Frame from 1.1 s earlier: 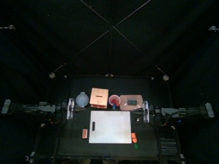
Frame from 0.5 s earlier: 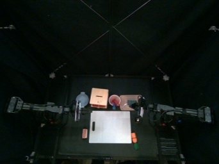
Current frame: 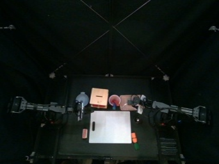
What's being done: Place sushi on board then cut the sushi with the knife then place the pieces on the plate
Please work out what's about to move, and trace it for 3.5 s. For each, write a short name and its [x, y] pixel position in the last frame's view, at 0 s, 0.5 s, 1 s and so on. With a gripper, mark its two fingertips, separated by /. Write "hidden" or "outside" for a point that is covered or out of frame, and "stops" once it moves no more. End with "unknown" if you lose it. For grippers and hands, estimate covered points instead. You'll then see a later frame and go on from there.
dark green sushi roll: [132, 102] [132, 102] [132, 102] [132, 102] [132, 102] [131, 103] [129, 108] [127, 114]
robot's right gripper: [133, 107]/[135, 102] [133, 106]/[135, 98] [134, 106]/[136, 99] [134, 106]/[135, 99] [134, 106]/[135, 100] [132, 106]/[135, 101] [130, 113]/[133, 109] [125, 120]/[130, 116]

